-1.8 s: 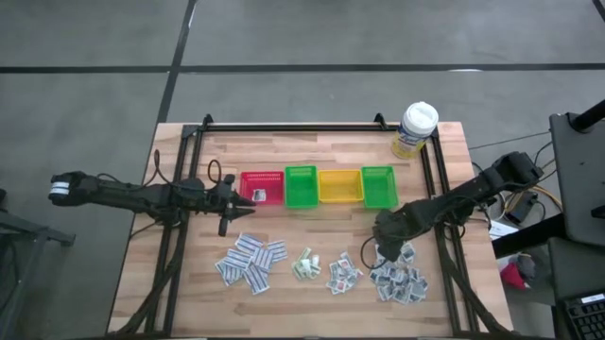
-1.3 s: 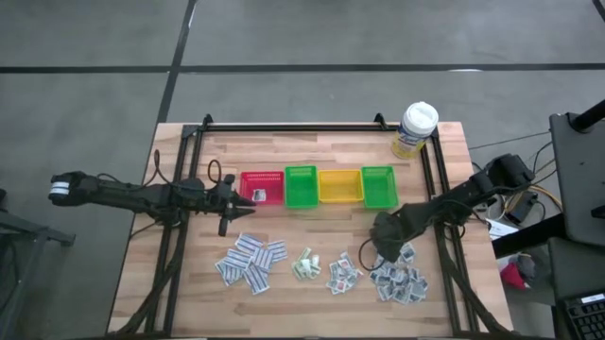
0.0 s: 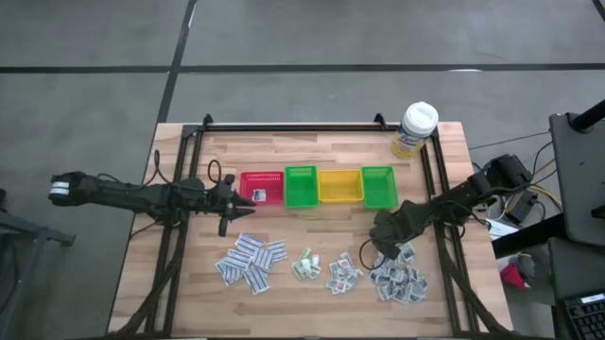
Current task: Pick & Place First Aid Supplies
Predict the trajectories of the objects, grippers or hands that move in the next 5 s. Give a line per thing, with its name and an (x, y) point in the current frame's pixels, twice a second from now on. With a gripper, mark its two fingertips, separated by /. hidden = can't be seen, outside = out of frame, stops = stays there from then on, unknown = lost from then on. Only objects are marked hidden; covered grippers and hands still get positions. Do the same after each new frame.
small white antiseptic wipe packet: (384, 250) (370, 233) (351, 220) (330, 208) (308, 199) (287, 200) (283, 198) stops
robot's left gripper: (255, 205)/(255, 210) (255, 205)/(255, 210) (257, 204)/(256, 209) (263, 203)/(262, 208) (270, 202)/(269, 208) (278, 202)/(278, 208) (279, 199)/(279, 205) (285, 199)/(285, 205) (289, 197)/(290, 203) (289, 195)/(289, 195) (289, 196)/(289, 196)
robot's right gripper: (395, 232)/(395, 232) (376, 230)/(376, 230) (346, 212)/(346, 212) (328, 199)/(328, 199) (314, 194)/(314, 194) (293, 196)/(293, 196) stops

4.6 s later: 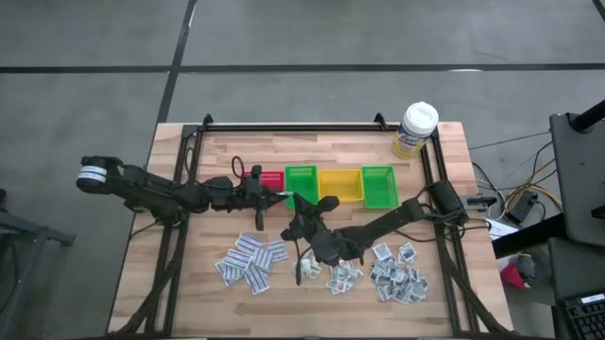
small white antiseptic wipe packet: (285, 194) (285, 195) (283, 187) (280, 183) (277, 180) (274, 181) (270, 181) (268, 182) (266, 184) stops
robot's left gripper: (289, 195)/(289, 195) (289, 196)/(289, 196) (286, 190)/(286, 190) (282, 187)/(282, 187) (278, 183)/(278, 183) (274, 183)/(274, 183) (272, 183)/(272, 183) (265, 187)/(265, 187) stops
robot's right gripper: (295, 193)/(295, 193) (295, 194)/(295, 193) (302, 191)/(306, 188) (309, 192)/(312, 189) (317, 205)/(320, 201) (329, 224)/(330, 219) (339, 221)/(339, 216) (349, 220)/(349, 216) stops

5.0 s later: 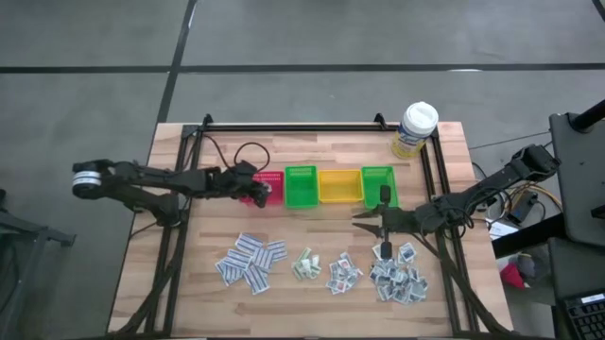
robot's left gripper: (264, 184)/(268, 187) (264, 182)/(268, 187) (264, 188)/(266, 194) (256, 192)/(257, 199) stops
robot's right gripper: (352, 224)/(352, 218) (352, 223)/(352, 219) (353, 225)/(353, 220) (358, 230)/(358, 225) (368, 242)/(369, 235) (376, 254)/(376, 246) (383, 251)/(383, 243) stops

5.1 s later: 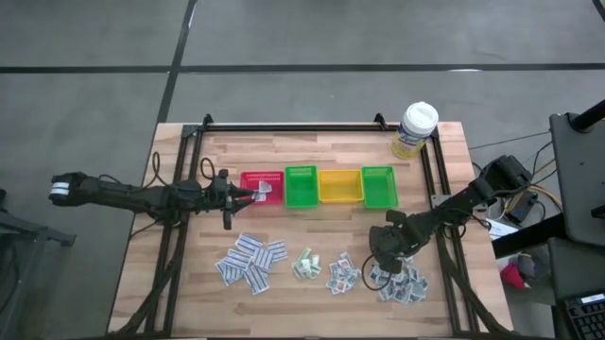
robot's left gripper: (254, 193)/(255, 200) (254, 193)/(255, 200) (254, 193)/(255, 200) (254, 193)/(255, 200) (254, 193)/(255, 200) (256, 198)/(256, 205) (262, 204)/(262, 211) (277, 209)/(276, 216) (297, 212)/(297, 219) (315, 214)/(315, 221) (323, 212)/(323, 219)
robot's right gripper: (383, 246)/(384, 242) (383, 244)/(384, 243) (383, 243)/(383, 243) (379, 241)/(379, 241) (376, 236)/(376, 235) (368, 232)/(368, 232) (354, 219)/(354, 219) (350, 210)/(350, 210) (349, 206)/(349, 206) (345, 205)/(345, 205) (343, 205)/(343, 205)

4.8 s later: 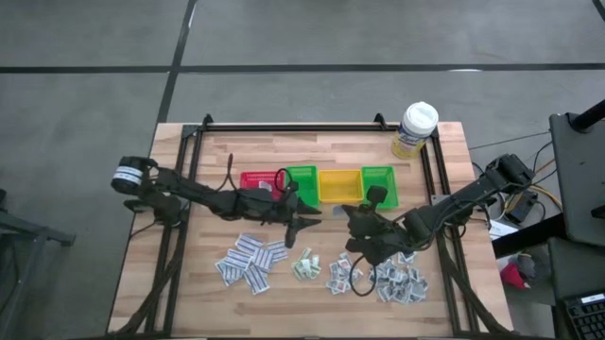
small white antiseptic wipe packet: (339, 211) (337, 210) (334, 210) (332, 210) (329, 210) (327, 209) (326, 209) (324, 208) (318, 205) (302, 197) (284, 189)
robot's left gripper: (321, 214)/(321, 221) (324, 211)/(324, 219) (323, 209)/(324, 216) (324, 208)/(325, 216) (324, 206)/(325, 214) (325, 204)/(326, 211) (325, 210)/(325, 210) (322, 209)/(322, 209) (315, 203)/(315, 203) (298, 195)/(298, 195) (281, 186)/(281, 186)
robot's right gripper: (343, 205)/(343, 205) (341, 205)/(341, 205) (339, 205)/(339, 205) (338, 205)/(338, 205) (336, 206)/(336, 206) (333, 208)/(333, 208) (332, 209)/(332, 209) (333, 209)/(333, 209) (340, 210)/(340, 210) (353, 208)/(354, 208) (363, 207)/(363, 207)

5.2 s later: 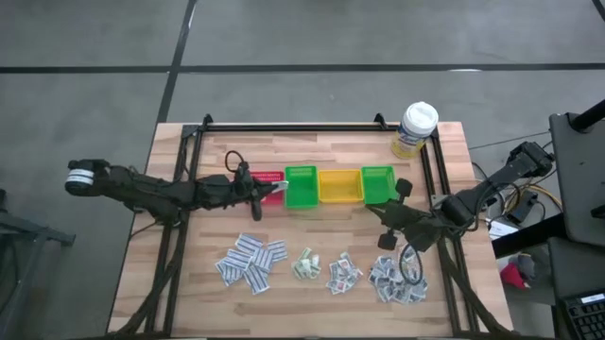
robot's left gripper: (278, 185)/(278, 185) (276, 183)/(276, 183) (277, 182)/(277, 182) (277, 183)/(277, 183) (269, 183)/(269, 183) (264, 184)/(264, 184) (267, 186)/(267, 186) (268, 182)/(271, 185) (263, 177)/(267, 182) (261, 185)/(264, 190) (263, 194)/(265, 200)
robot's right gripper: (367, 206)/(367, 206) (376, 205)/(376, 205) (377, 210)/(377, 210) (379, 204)/(379, 204) (381, 206)/(381, 206) stops

